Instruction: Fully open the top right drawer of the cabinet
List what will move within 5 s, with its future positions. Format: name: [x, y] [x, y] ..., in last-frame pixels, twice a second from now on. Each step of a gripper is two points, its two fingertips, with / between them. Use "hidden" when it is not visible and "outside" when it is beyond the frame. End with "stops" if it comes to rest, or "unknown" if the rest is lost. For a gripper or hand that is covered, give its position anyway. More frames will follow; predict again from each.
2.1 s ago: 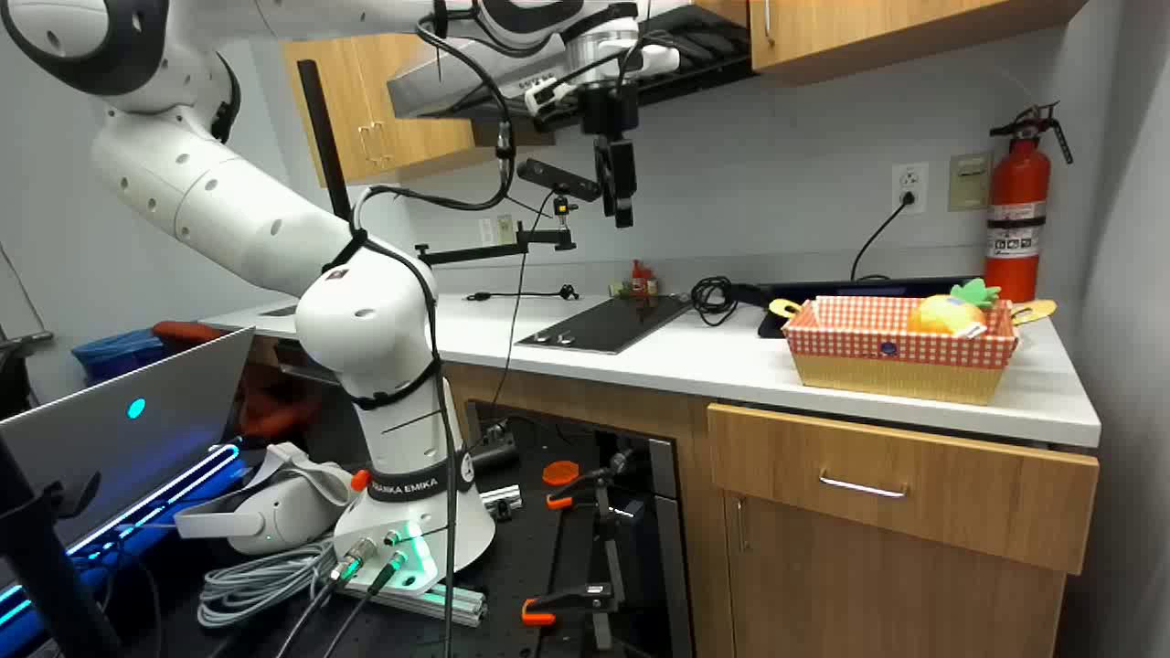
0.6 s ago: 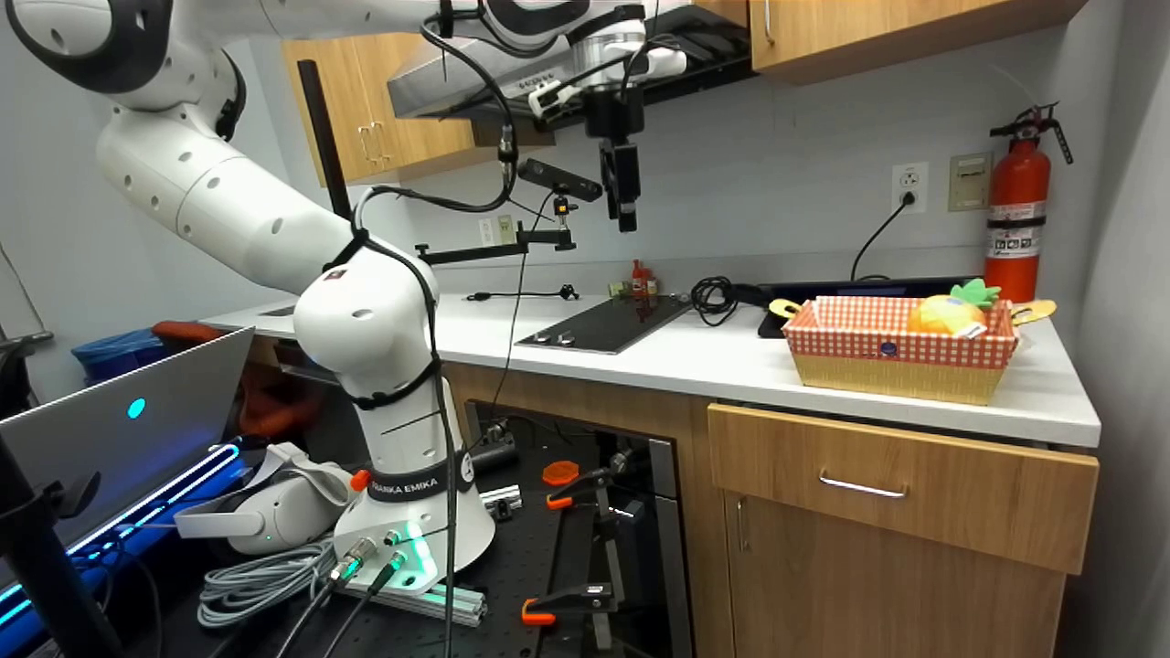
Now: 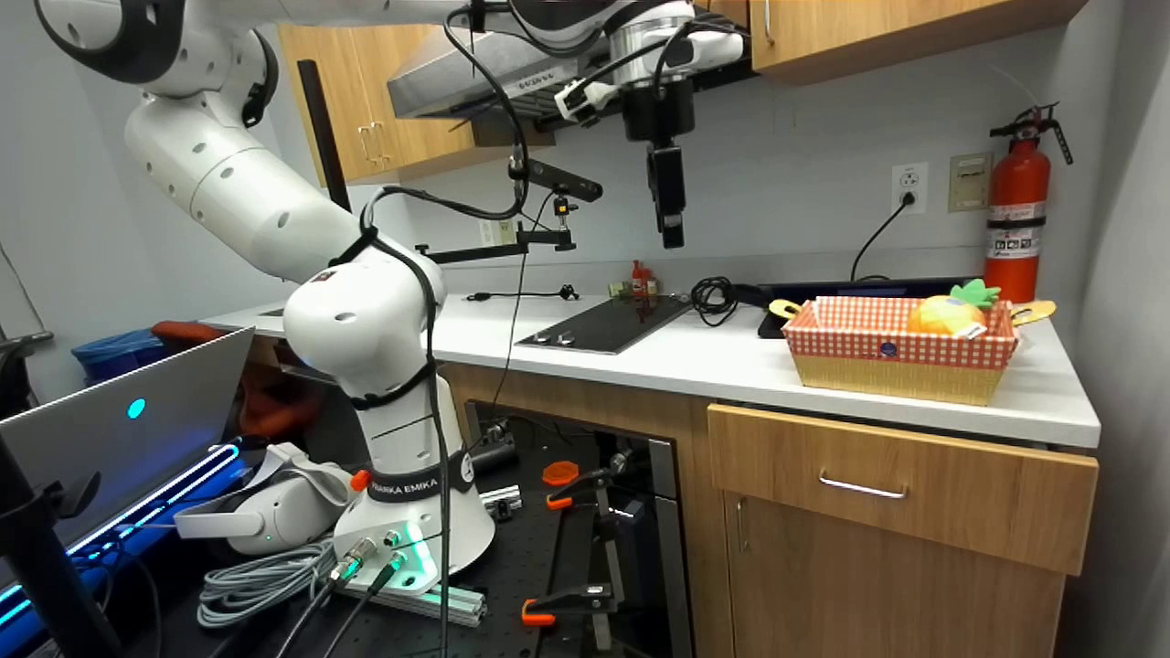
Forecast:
gripper: [676, 246]/[670, 232] [752, 298]/[750, 270] [827, 389]/[816, 345] [855, 410]/[836, 361] [859, 429]/[840, 378] [879, 441]/[864, 387] [876, 451]/[864, 396] [860, 486]/[852, 432] [864, 513]/[856, 457] [876, 524]/[866, 467] [872, 536]/[864, 477]

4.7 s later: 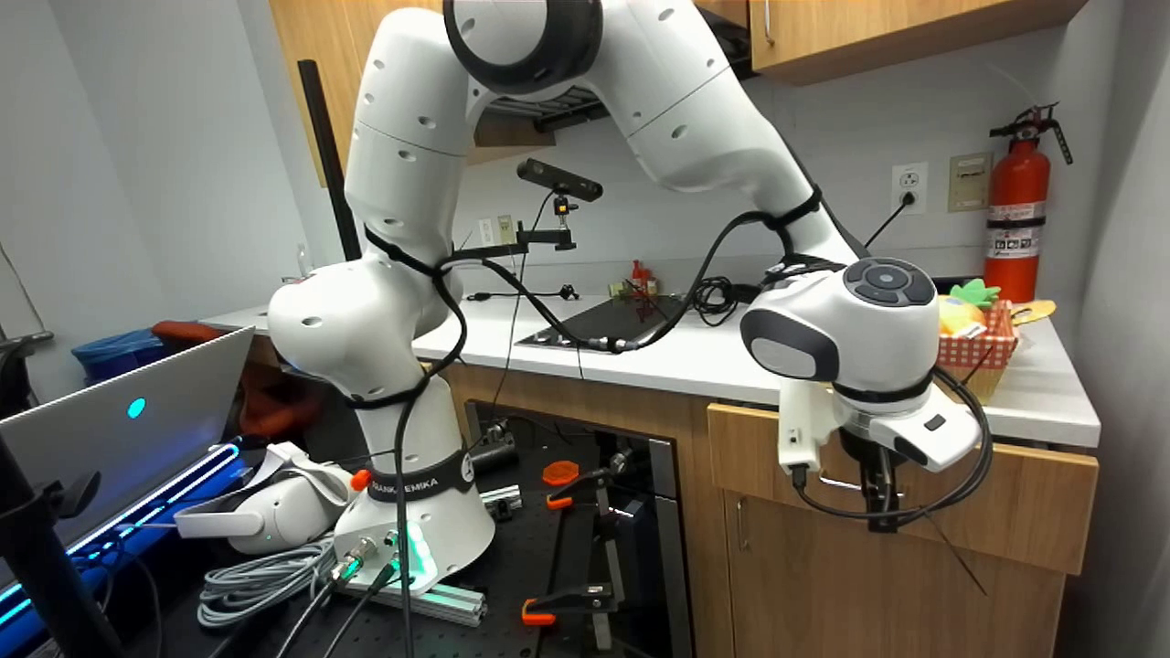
wooden drawer with metal handle: [896, 484] [896, 484] [896, 484] [896, 490] [896, 502] [897, 521] [898, 528] [896, 518] stops
gripper: [876, 528]/[867, 470] [868, 546]/[861, 486] [872, 555]/[864, 495] [887, 575]/[880, 510] [887, 606]/[881, 535] outside/[873, 579] outside/[881, 579] [944, 541]/[921, 467] [939, 469]/[913, 405] [906, 485]/[885, 423] [905, 454]/[893, 427]

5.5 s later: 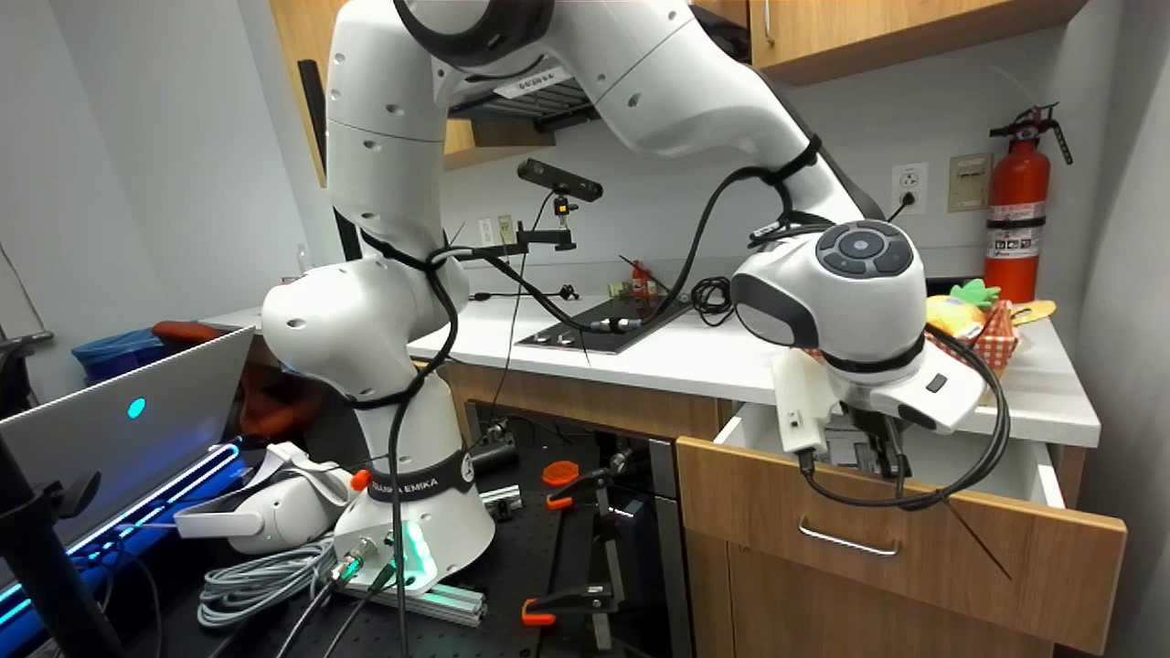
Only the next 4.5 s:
wooden drawer with metal handle: [896, 510] [895, 520] [895, 530] [894, 539] stops
gripper: [885, 465]/[884, 464] [892, 484]/[892, 484] [897, 521]/[897, 520] [903, 550]/[902, 549] [902, 555]/[902, 555] [892, 578]/[892, 577] [906, 527]/[906, 527] [919, 399]/[918, 398] [897, 331]/[897, 331] [890, 324]/[890, 323]

